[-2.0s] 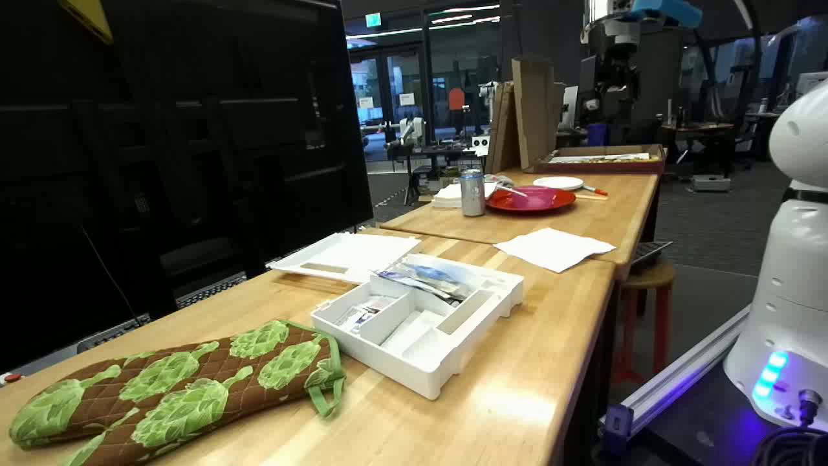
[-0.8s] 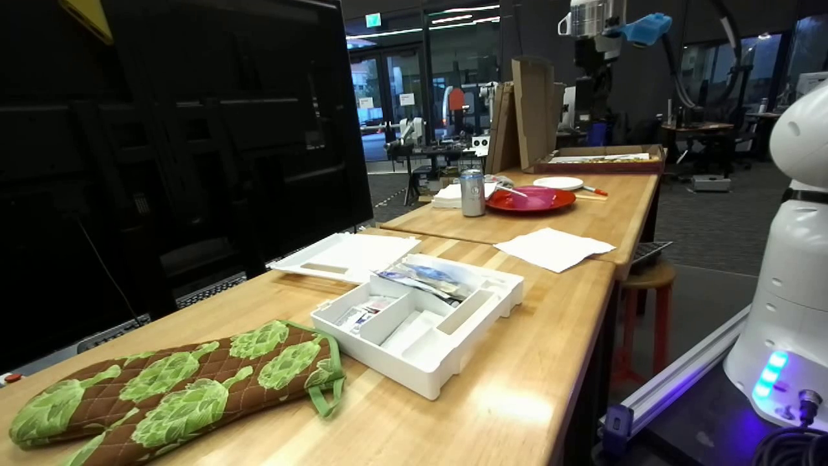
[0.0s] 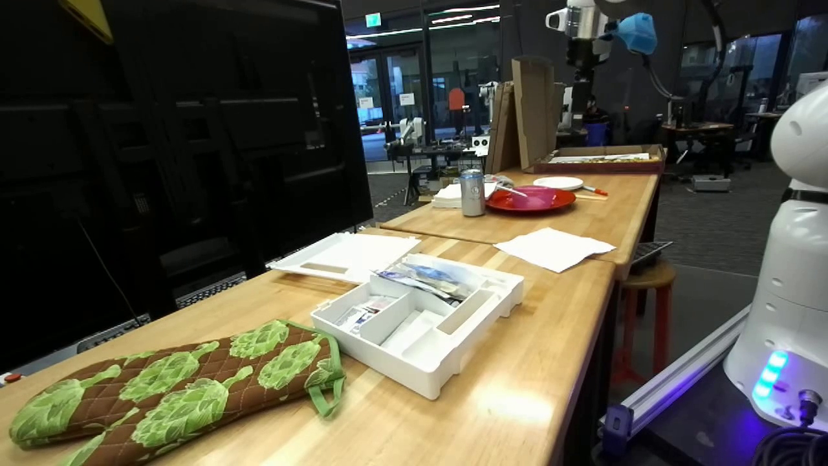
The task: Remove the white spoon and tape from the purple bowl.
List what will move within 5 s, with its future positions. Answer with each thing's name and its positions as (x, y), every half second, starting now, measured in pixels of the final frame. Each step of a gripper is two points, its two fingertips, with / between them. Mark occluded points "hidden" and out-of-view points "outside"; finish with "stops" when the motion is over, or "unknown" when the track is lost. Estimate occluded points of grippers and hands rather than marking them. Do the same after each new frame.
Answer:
gripper: (578, 110)/(576, 129) (545, 115)/(552, 132) (532, 128)/(539, 142) (532, 133)/(538, 147) (521, 140)/(525, 150) (515, 148)/(514, 152) (515, 156)/(513, 160) (521, 166)/(527, 170) (515, 159)/(522, 166) (511, 163)/(517, 171) (508, 173)/(513, 180)

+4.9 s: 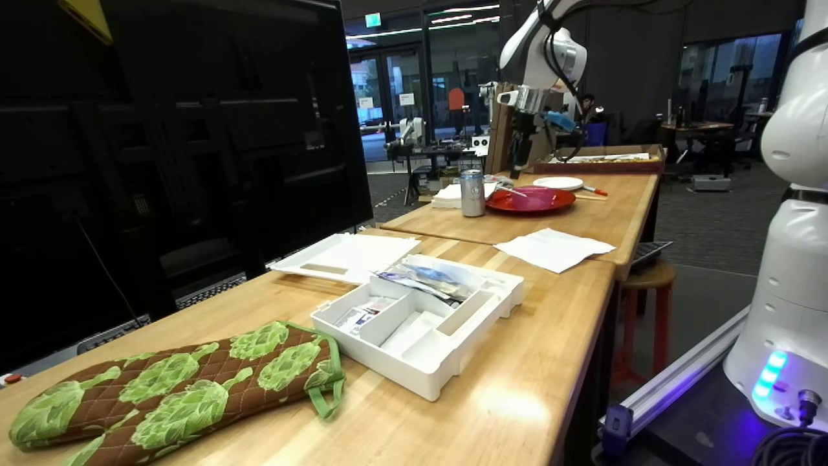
white plastic spoon: (516, 193) (516, 193) (516, 193) (516, 193) (516, 193) (516, 193) (520, 191) (523, 187) (524, 176) (529, 161) (525, 181)
gripper: (509, 171)/(514, 180) (507, 173)/(512, 181) (497, 175)/(501, 184) (495, 177)/(498, 187) (498, 185)/(501, 195) (499, 192)/(500, 198) (498, 193)/(498, 194) (497, 192)/(497, 193) (496, 177)/(497, 178) (504, 172)/(506, 173) (518, 192)/(521, 193)

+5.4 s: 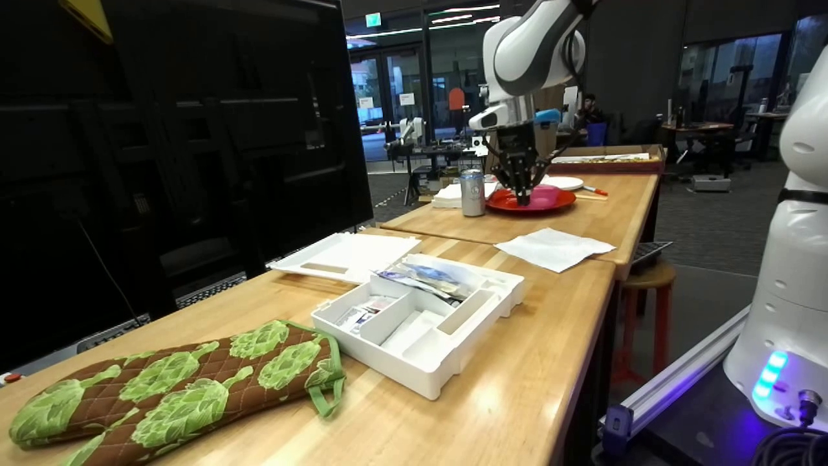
white plastic spoon: (523, 198) (516, 215) (508, 229) stops
gripper: (522, 206)/(526, 206) (516, 222)/(520, 222) (505, 231)/(519, 230) (487, 220)/(520, 218) (486, 175)/(516, 182) (501, 147)/(518, 158) (510, 148)/(515, 158) (531, 162)/(534, 171) (538, 170)/(542, 177) (533, 175)/(539, 181) (534, 177)/(539, 182)

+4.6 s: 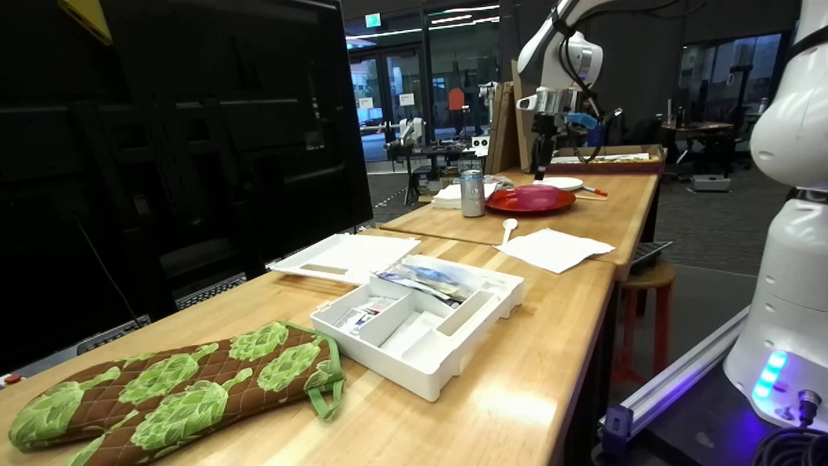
gripper: (533, 175)/(539, 181) (534, 178)/(539, 183) (538, 184)/(544, 188) (535, 192)/(540, 196) (532, 192)/(537, 195) (533, 188)/(540, 191) (532, 183)/(538, 187) (530, 182)/(536, 186) (532, 188)/(538, 191) (536, 193)/(543, 195) (537, 193)/(545, 195)

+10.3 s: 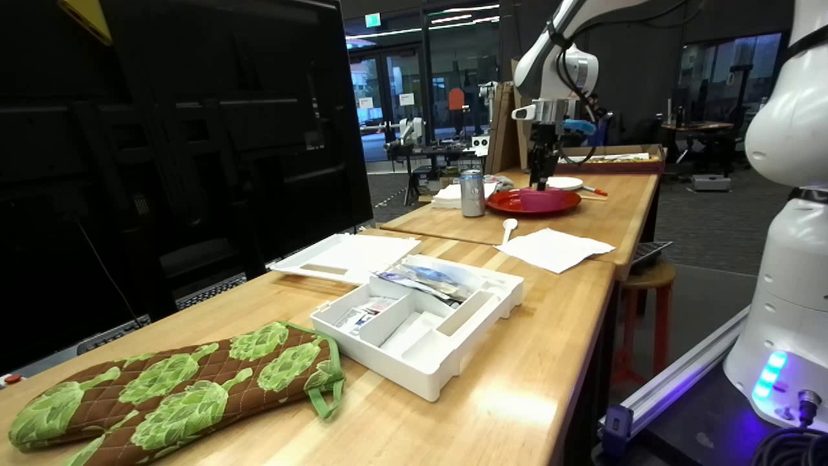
yellowish tape roll: (537, 186) (543, 174) (551, 184) (559, 196) (563, 203) (568, 209) (562, 213) (565, 222) (572, 233) stops
gripper: (533, 187)/(540, 191) (537, 177)/(547, 181) (543, 182)/(556, 186) (552, 198)/(568, 202) (554, 206)/(572, 209) (558, 214)/(578, 215) (550, 218)/(572, 218) (554, 225)/(577, 223) (556, 230)/(587, 225) (550, 229)/(595, 221) (529, 215)/(572, 216)

